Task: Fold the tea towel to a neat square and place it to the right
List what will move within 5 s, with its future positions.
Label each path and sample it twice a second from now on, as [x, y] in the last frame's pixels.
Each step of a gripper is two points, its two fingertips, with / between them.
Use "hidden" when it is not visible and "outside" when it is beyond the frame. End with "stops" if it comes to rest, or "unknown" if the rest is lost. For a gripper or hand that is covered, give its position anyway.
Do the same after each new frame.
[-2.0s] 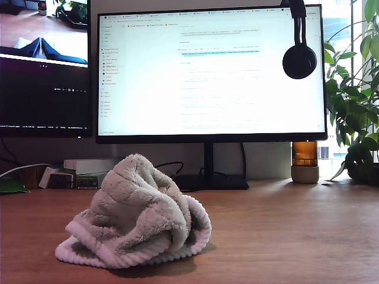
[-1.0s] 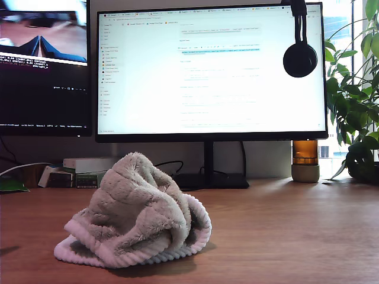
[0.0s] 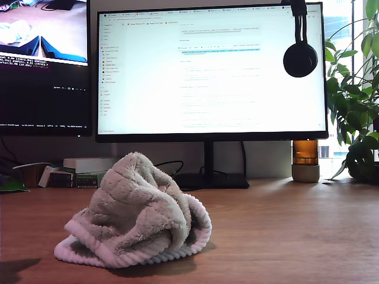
pale fluffy tea towel: [139, 220] [139, 220] [139, 220] [141, 218] [148, 215] [176, 200] [204, 186] [224, 175] [212, 177] [200, 179] [193, 180]
left gripper: [19, 176]/[0, 197] [47, 182]/[31, 204] [75, 198]/[55, 226] [98, 204]/[79, 230] [121, 195]/[111, 205] [153, 132]/[141, 140] [186, 69]/[172, 76] [212, 20]/[196, 26] [210, 25]/[195, 30] [209, 29]/[193, 35] [205, 32]/[190, 39]
right gripper: outside outside [370, 114]/[372, 123] [355, 124]/[358, 134] [355, 127]/[359, 137] [336, 115]/[342, 127] [316, 104]/[325, 118] [296, 103]/[308, 118] [270, 144]/[289, 160] [245, 185]/[271, 201] [231, 225]/[255, 235]

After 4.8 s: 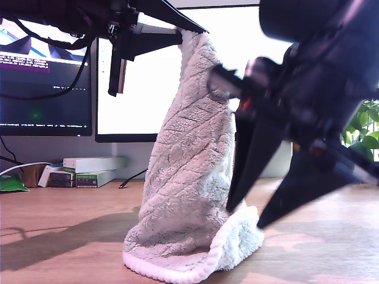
pale fluffy tea towel: [193, 180] [192, 181] [195, 216] [175, 169] [163, 162] [160, 183] [171, 210] [170, 207] [179, 207] [189, 209] [190, 209]
left gripper: [208, 32]/[192, 38] [201, 33]/[188, 40] [146, 95]/[137, 98] [142, 71]/[127, 76] [114, 91]/[110, 93] [117, 99]/[114, 103] [97, 110]/[88, 122] [121, 120]/[111, 130] [105, 139]/[97, 146] [85, 160]/[79, 164] [102, 189]/[84, 204]
right gripper: [229, 210]/[259, 226] [234, 247]/[248, 249] [283, 245]/[296, 244] [259, 172]/[272, 173] [256, 170]/[270, 172] [254, 172]/[267, 173] [250, 173]/[262, 170] [236, 154]/[246, 151] [248, 164]/[258, 161] [264, 178]/[272, 175] [263, 178]/[272, 175]

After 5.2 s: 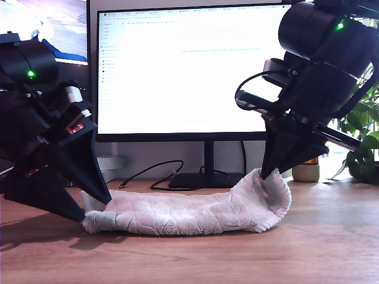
pale fluffy tea towel: [190, 209] [190, 209] [191, 209] [192, 210] [188, 208] [152, 188] [154, 191] [161, 201] [162, 206] [160, 208] [159, 209]
left gripper: [109, 201]/[85, 220] [104, 205]/[79, 221] [110, 209]/[91, 222] [118, 221]/[102, 230] [135, 202]/[123, 207] [132, 125]/[122, 128] [122, 141]/[113, 145] [109, 178]/[100, 182] [99, 180]/[90, 185] [91, 160]/[81, 166] [84, 134]/[74, 141]
right gripper: [263, 178]/[272, 175] [263, 178]/[272, 175] [263, 178]/[272, 175] [263, 178]/[272, 175] [263, 178]/[272, 175] [262, 175]/[270, 172] [260, 173]/[269, 170] [260, 182]/[269, 179] [262, 186]/[273, 184] [265, 187]/[280, 187] [267, 173]/[282, 175]

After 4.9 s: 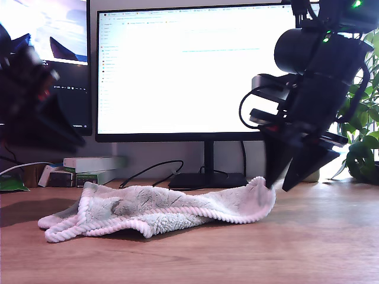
left gripper: [85, 143]/[74, 150] [80, 97]/[76, 102] [66, 104]/[62, 109] [62, 126]/[58, 130] [83, 165]/[69, 182] [104, 187]/[79, 210] [113, 195]/[96, 206] [116, 198]/[106, 200] [117, 196]/[106, 199] [118, 195]/[107, 197] [119, 183]/[108, 185]
right gripper: [268, 188]/[285, 190] [264, 115]/[268, 118] [271, 110]/[275, 114] [282, 121]/[286, 125] [285, 129]/[289, 133] [284, 133]/[288, 138] [276, 156]/[289, 163] [266, 179]/[284, 187] [262, 188]/[277, 195] [260, 195]/[272, 198] [258, 190]/[265, 191]

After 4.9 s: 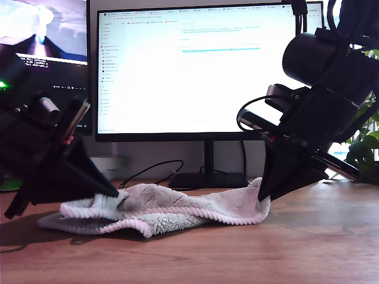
pale fluffy tea towel: [160, 208] [155, 183] [149, 159] [155, 147] [164, 138] [169, 129] [161, 127] [166, 148] [161, 177] [160, 201] [166, 226]
left gripper: [118, 194]/[108, 196] [120, 139]/[109, 142] [121, 83]/[109, 87] [115, 63]/[104, 66] [108, 51]/[96, 54] [105, 41]/[93, 43] [112, 46]/[101, 48] [96, 82]/[85, 85] [92, 123]/[78, 126] [70, 159]/[55, 162] [50, 176]/[35, 183]
right gripper: [259, 200]/[267, 201] [252, 149]/[259, 150] [244, 99]/[251, 98] [250, 78]/[257, 78] [260, 65]/[267, 64] [263, 58]/[270, 57] [248, 75]/[254, 75] [268, 95]/[275, 94] [282, 128]/[290, 126] [309, 185]/[321, 183] [323, 212]/[341, 213]

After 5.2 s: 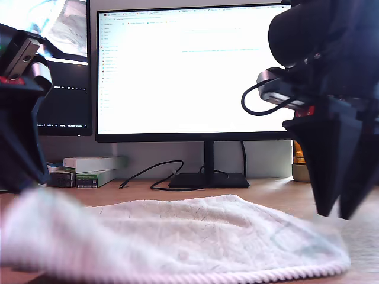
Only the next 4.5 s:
pale fluffy tea towel: [169, 241] [169, 244] [169, 244] [169, 244] [170, 244] [171, 244] [174, 243] [174, 238] stops
left gripper: [47, 180]/[31, 189] [65, 178]/[53, 187] [79, 187]/[70, 195] [92, 201]/[84, 208] [95, 212]/[87, 218] [89, 221]/[78, 226] [89, 225]/[81, 229] [85, 218]/[76, 222] [100, 196]/[94, 201] [99, 163]/[94, 168]
right gripper: [323, 215]/[345, 218] [293, 201]/[308, 204] [266, 192]/[277, 194] [241, 184]/[249, 186] [230, 187]/[237, 188] [235, 200]/[241, 202] [239, 207]/[245, 208] [243, 205]/[249, 206] [243, 204]/[249, 205] [245, 183]/[250, 184]

